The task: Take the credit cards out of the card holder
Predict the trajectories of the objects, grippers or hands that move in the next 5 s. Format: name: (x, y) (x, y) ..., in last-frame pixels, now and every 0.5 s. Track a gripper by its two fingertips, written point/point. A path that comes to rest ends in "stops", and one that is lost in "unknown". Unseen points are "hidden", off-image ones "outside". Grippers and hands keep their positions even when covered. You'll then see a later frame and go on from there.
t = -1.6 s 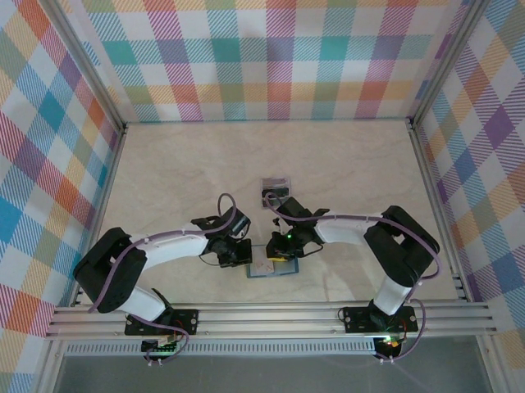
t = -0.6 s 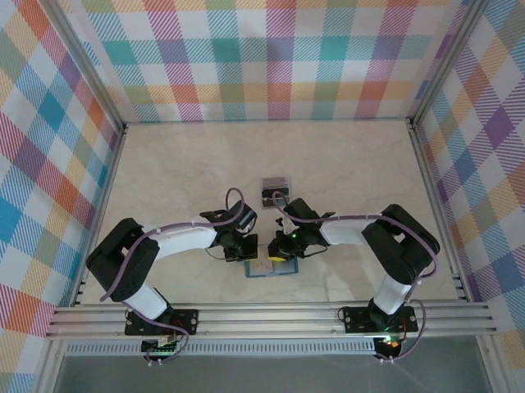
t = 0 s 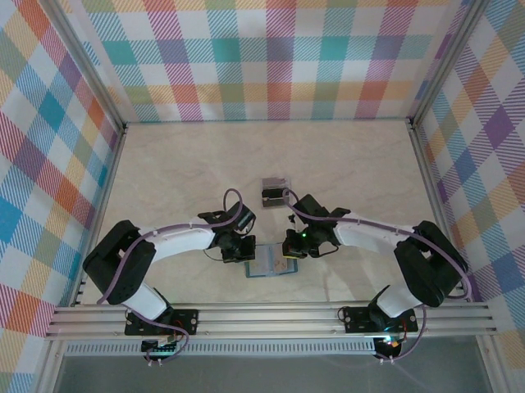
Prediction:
pale pink credit card: (280, 258) hidden hidden hidden hidden (276, 183) stops
robot's left gripper: (250, 258)/(251, 258) (249, 254)/(251, 253) (244, 250)/(245, 249) (237, 253)/(238, 252) (236, 254)/(238, 253) (236, 253)/(238, 253) (236, 254)/(237, 254) (235, 259)/(236, 259) stops
robot's right gripper: (285, 254)/(285, 255) (282, 232)/(283, 232) (281, 205)/(281, 205) (276, 177)/(276, 177) (277, 178)/(277, 178) (274, 173)/(274, 164) (274, 169)/(282, 161) (263, 236)/(268, 237) (250, 256)/(254, 257) (252, 259)/(258, 260) (258, 258)/(272, 256)

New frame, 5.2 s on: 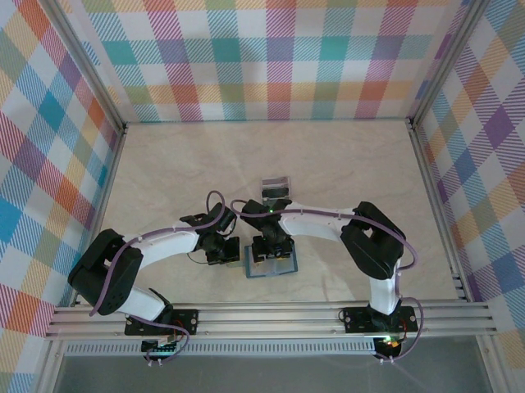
pale pink credit card: (259, 260) (259, 257) (259, 254) stops
robot's left gripper: (235, 259)/(236, 259) (236, 259)/(237, 258) (236, 259)/(236, 258) (238, 252)/(240, 252) (251, 249)/(253, 249) (252, 254)/(253, 254) (256, 257)/(257, 257) (254, 249)/(255, 249) (251, 249)/(251, 249) (250, 250)/(251, 250) (247, 256)/(247, 256)
robot's right gripper: (261, 260)/(277, 258) (269, 259)/(285, 256) (280, 249)/(295, 246) (284, 252)/(296, 251) (285, 257)/(296, 257) (283, 248)/(295, 249) (268, 238)/(274, 239) (262, 243)/(265, 244) (262, 246)/(266, 247) stops

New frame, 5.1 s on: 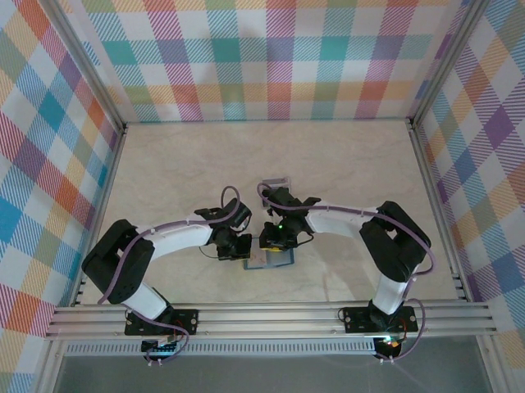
pale pink credit card: (257, 253) (257, 253) (257, 253) (257, 253) (258, 253) (259, 253) (259, 253) (260, 253) (259, 253) (258, 252) (268, 252)
robot's left gripper: (246, 257)/(246, 256) (246, 250)/(246, 250) (244, 253)/(245, 253) (244, 253)/(245, 253) (244, 253)/(244, 253) (249, 246)/(249, 246) (251, 252)/(251, 252) stops

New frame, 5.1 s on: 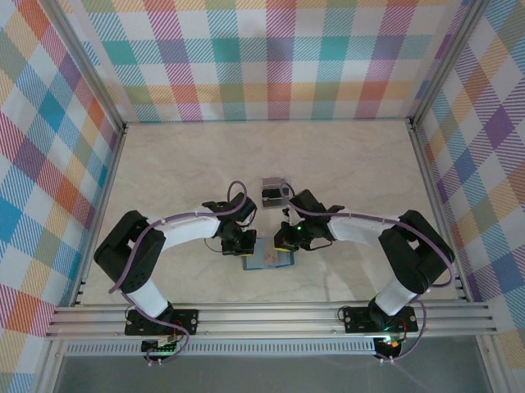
pale pink credit card: (270, 251) (276, 248) (281, 223) hidden (276, 183) stops
robot's left gripper: (249, 253)/(249, 253) (243, 250)/(244, 250) (232, 244)/(233, 243) (217, 248)/(218, 248) (215, 248)/(217, 247) (215, 248)/(216, 247) (215, 248)/(216, 248) (213, 247)/(217, 246) (179, 220)/(208, 216) (142, 207)/(170, 197) (154, 197)/(181, 189)
robot's right gripper: (275, 247)/(275, 247) (279, 239)/(279, 239) (282, 220)/(282, 220) (281, 188)/(281, 187) (274, 177)/(274, 176) (274, 175)/(274, 174) (274, 179)/(274, 175) (274, 176)/(274, 165) (298, 187)/(316, 164) (337, 199)/(364, 194) (341, 194)/(369, 191)

